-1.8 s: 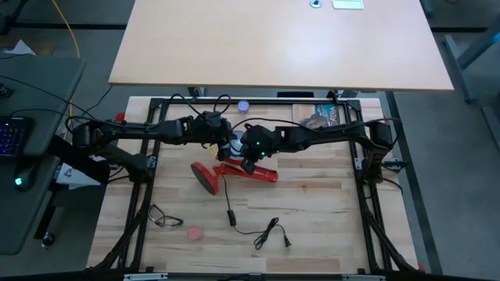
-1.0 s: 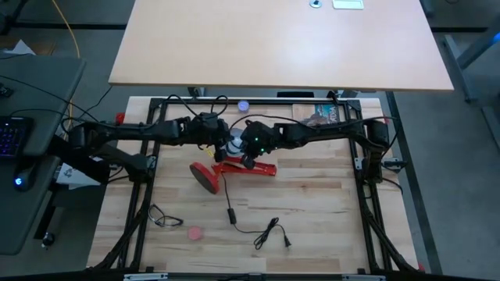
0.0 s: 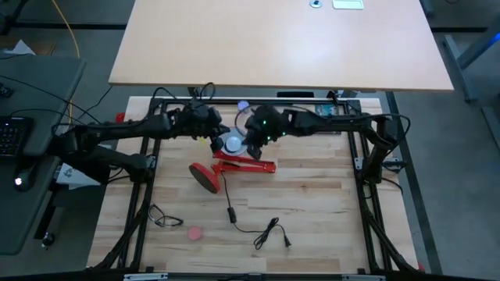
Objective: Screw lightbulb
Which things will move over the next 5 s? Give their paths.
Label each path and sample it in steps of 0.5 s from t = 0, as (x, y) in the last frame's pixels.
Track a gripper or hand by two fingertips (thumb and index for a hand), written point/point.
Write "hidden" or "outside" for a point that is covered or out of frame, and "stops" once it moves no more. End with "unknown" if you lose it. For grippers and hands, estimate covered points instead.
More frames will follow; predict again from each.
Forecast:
robot's right gripper: (243, 143)/(243, 143) (239, 154)/(239, 154) (237, 152)/(237, 152) (241, 142)/(241, 142) (244, 114)/(244, 114) (237, 142)/(237, 142) (233, 147)/(233, 147) (233, 145)/(233, 145) (237, 136)/(237, 136) (239, 114)/(239, 114) (234, 145)/(234, 145)

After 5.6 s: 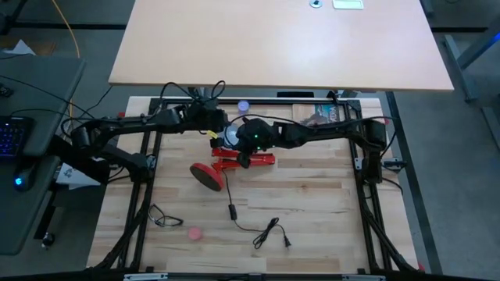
robot's left gripper: (231, 124)/(231, 124) (232, 130)/(232, 130) (227, 132)/(227, 132) (226, 136)/(226, 136) (229, 124)/(229, 124) (232, 127)/(232, 127) (233, 129)/(233, 129) (226, 134)/(226, 134) (226, 144)/(226, 144) (215, 124)/(215, 124) (215, 125)/(215, 125)
robot's right gripper: (233, 148)/(233, 148) (232, 143)/(232, 143) (238, 134)/(238, 134) (242, 105)/(242, 105) (237, 143)/(237, 143) (232, 146)/(232, 146) (232, 149)/(232, 149) (238, 139)/(238, 139) (244, 111)/(244, 111) (238, 123)/(239, 121) (234, 136)/(240, 124)

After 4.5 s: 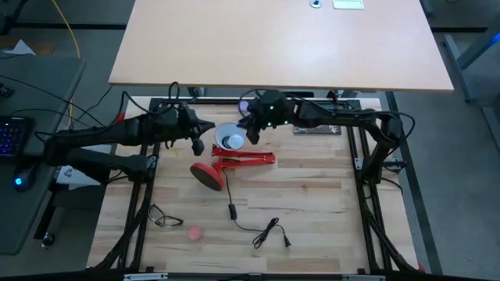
white light bulb: (234, 141) (234, 141) (234, 141) (234, 138) (234, 136) (248, 114) (295, 151) (290, 169) (285, 180) (284, 183) (281, 178)
robot's left gripper: (215, 124)/(215, 124) (215, 125)/(215, 125) (215, 125)/(215, 125) (216, 126)/(216, 126) (216, 126)/(216, 126) (218, 134)/(218, 134) (209, 137)/(209, 137) (204, 131)/(204, 131) (203, 128)/(203, 128) (199, 138)/(199, 138) (199, 151)/(199, 151)
robot's right gripper: (238, 123)/(239, 121) (234, 136)/(240, 124) (231, 142)/(236, 131) (232, 148)/(237, 137) (234, 141)/(237, 136) (242, 118)/(244, 111) (290, 152)/(293, 146) (287, 170)/(292, 166) (288, 175)/(294, 167) (294, 145)/(302, 129) (312, 145)/(316, 129)

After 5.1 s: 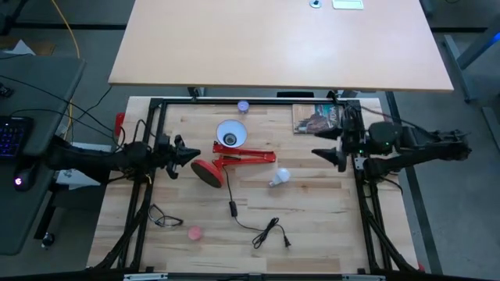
human hand: outside outside outside outside outside outside outside (0, 215)/(9, 205) (2, 206)/(12, 193) (5, 193)/(15, 179) (7, 181)/(17, 164)
robot's left gripper: (200, 152)/(200, 152) (202, 168)/(202, 168) stops
robot's right gripper: (312, 149)/(315, 134) (308, 147)/(309, 135) (301, 170)/(304, 156) (306, 170)/(308, 158) (316, 159)/(314, 146) stops

